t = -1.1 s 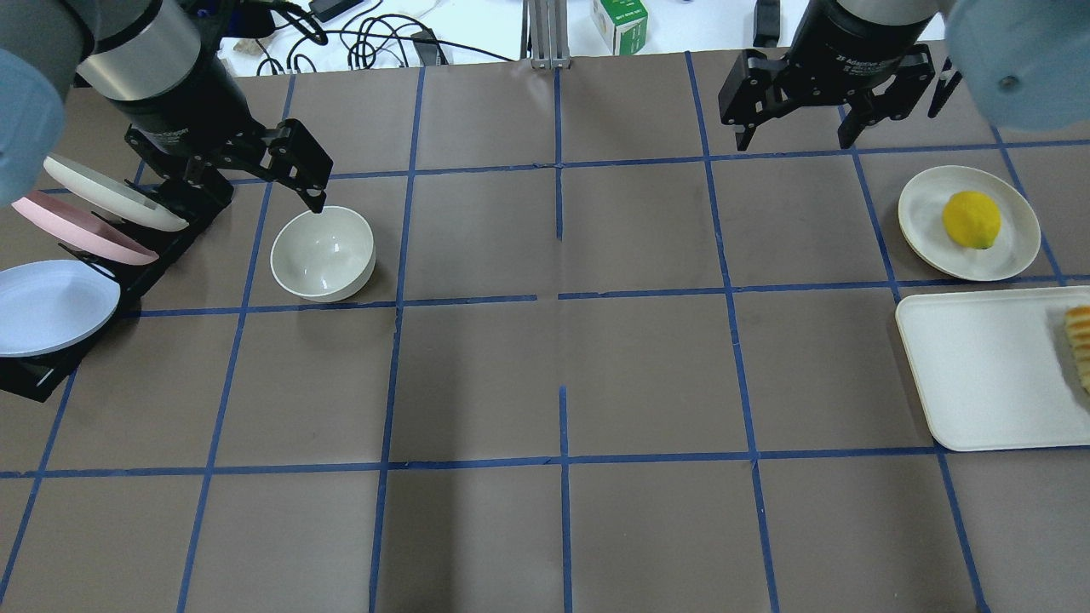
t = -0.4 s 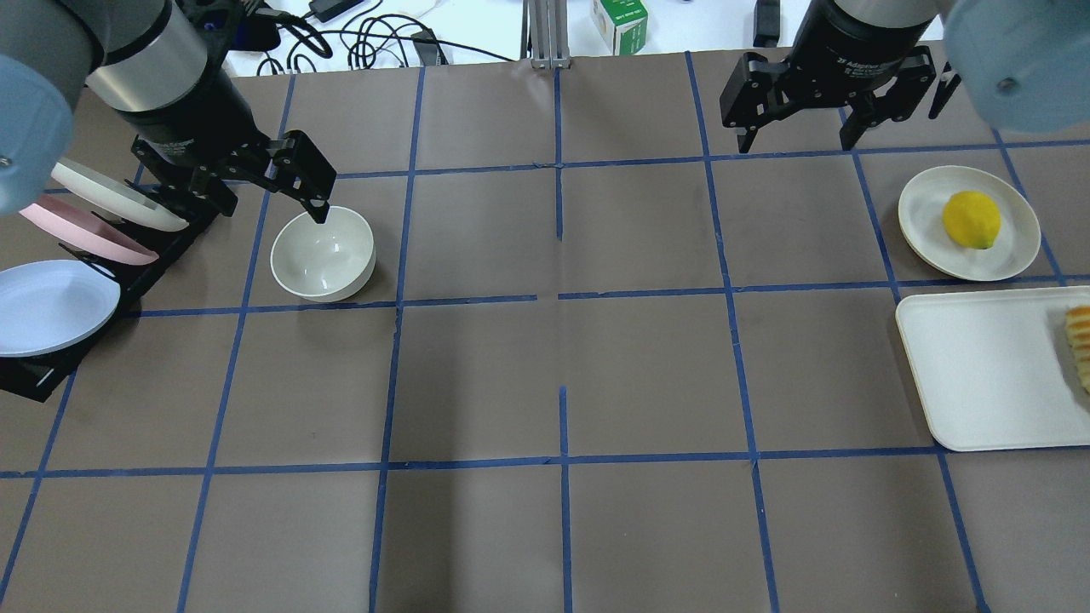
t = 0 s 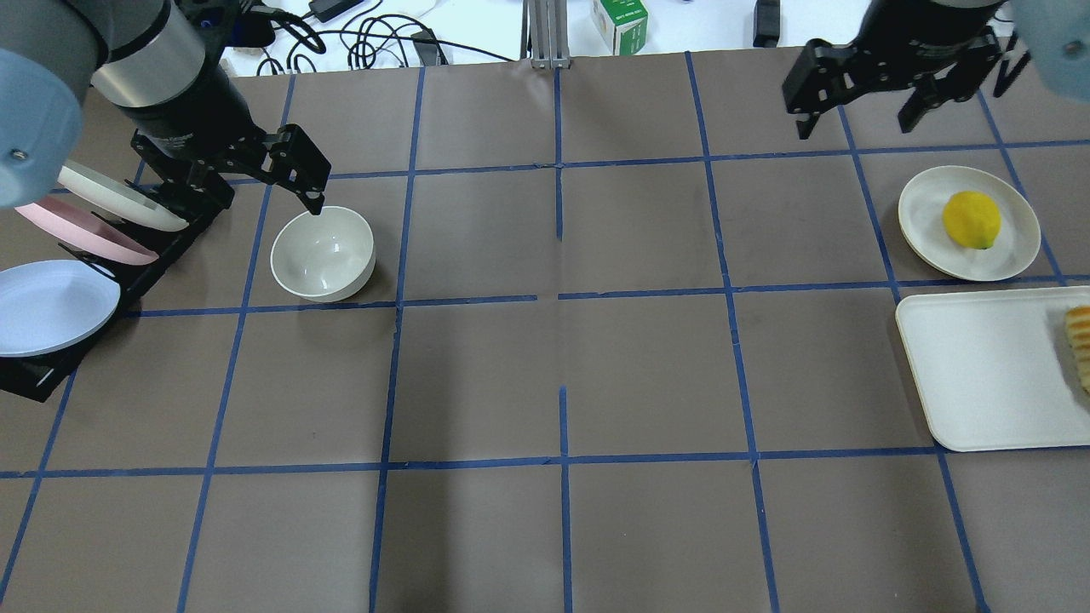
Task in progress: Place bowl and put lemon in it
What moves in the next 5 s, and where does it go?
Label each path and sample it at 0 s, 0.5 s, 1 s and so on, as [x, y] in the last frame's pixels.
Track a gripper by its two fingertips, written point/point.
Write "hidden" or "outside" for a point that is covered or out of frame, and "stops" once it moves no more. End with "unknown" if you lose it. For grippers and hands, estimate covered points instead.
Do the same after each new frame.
white bowl: [324, 254] [324, 254] [324, 254] [325, 250] [330, 239] [341, 214] [443, 197] [550, 232] [562, 256] [562, 264] [562, 267]
yellow lemon: [971, 220] [971, 220] [971, 220] [970, 221] [965, 224] [984, 213] [1064, 184] [1075, 179] [941, 171] [802, 179] [685, 197]
robot's left gripper: [234, 203]/[316, 207] [185, 198]/[260, 192] [219, 224]/[282, 216] [249, 245]/[303, 238] [287, 252]/[306, 249] [291, 219]/[291, 219] [384, 203]/[384, 203] [503, 248]/[503, 248] [516, 271]/[516, 271] [506, 285]/[526, 280] [442, 252]/[503, 236]
robot's right gripper: [806, 131]/[899, 126] [996, 131]/[1085, 122] [1001, 164]/[1075, 156] [953, 199]/[1011, 188] [936, 230]/[981, 220] [962, 218]/[996, 210] [1048, 185]/outside [1056, 181]/outside [905, 168]/[956, 163] [744, 179]/[791, 180] [644, 196]/[689, 199]

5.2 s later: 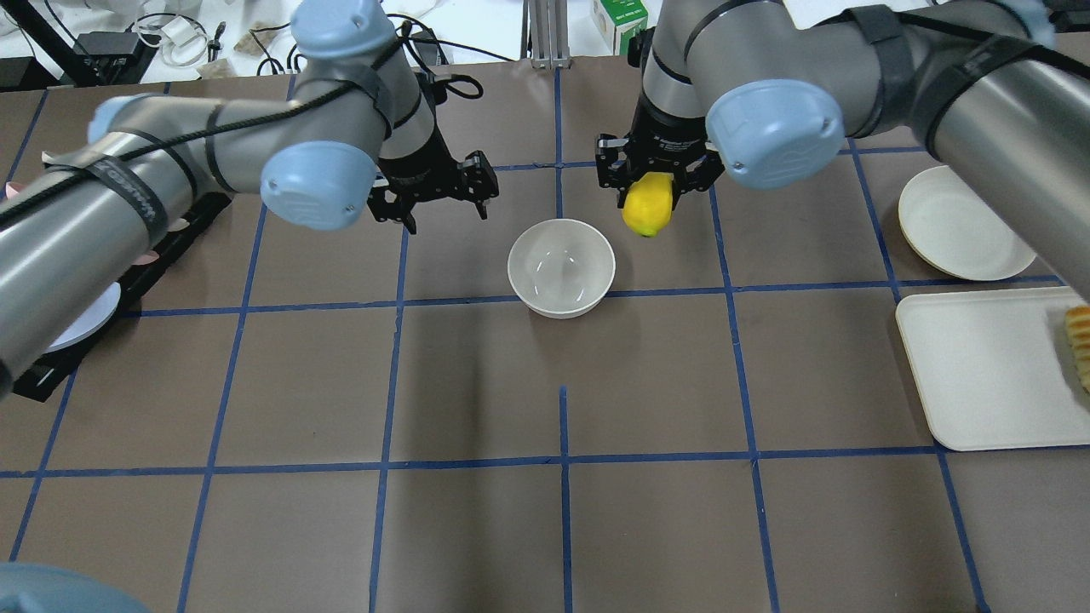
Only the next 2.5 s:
yellow lemon: [649, 203] [610, 235] [571, 267] [555, 280] stops
robot's left gripper: [417, 230]/[481, 215] [306, 177]/[379, 165] [237, 171]/[316, 161] [244, 221]/[326, 212] [236, 227]/[319, 220] [232, 223]/[316, 217]
robot's right gripper: [622, 203]/[666, 205] [559, 240]/[599, 240] [533, 276]/[570, 273] [536, 273]/[577, 270] [564, 201]/[639, 200] [706, 176]/[797, 179]

